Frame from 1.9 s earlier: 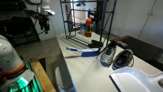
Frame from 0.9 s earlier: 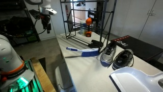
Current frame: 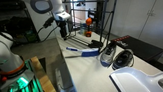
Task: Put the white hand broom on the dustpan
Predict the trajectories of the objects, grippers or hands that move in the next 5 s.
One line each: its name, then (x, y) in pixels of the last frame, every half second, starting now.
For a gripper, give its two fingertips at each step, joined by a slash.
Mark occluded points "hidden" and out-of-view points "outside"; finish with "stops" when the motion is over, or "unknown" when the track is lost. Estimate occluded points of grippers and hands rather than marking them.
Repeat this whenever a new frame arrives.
white hand broom with blue bristles: (86, 52) (86, 52) (86, 52) (86, 52) (86, 52) (86, 52) (85, 52) (82, 51) (83, 52) (87, 55) (95, 64)
gripper: (65, 41)/(66, 36) (69, 49)/(71, 44) (72, 51)/(74, 45) (74, 51)/(75, 46) (77, 53)/(78, 48) (78, 54)/(79, 52) (78, 52)/(79, 52) (75, 51)/(76, 50) (76, 51)/(77, 50) (81, 51)/(81, 50) (87, 57)/(88, 56)

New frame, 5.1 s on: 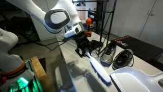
white hand broom with blue bristles: (97, 67) (97, 79) (103, 81) (113, 81) (118, 80) (119, 79) (123, 77) (127, 76) (125, 79) stops
gripper: (89, 59)/(91, 59) (92, 72)/(93, 71) (98, 76)/(99, 76) (108, 75)/(109, 74) (113, 73)/(114, 72) (114, 72)/(115, 71) (116, 69)/(118, 68) (120, 66)/(121, 65) (118, 70)/(120, 69) (112, 70)/(121, 65) (101, 69)/(110, 62)

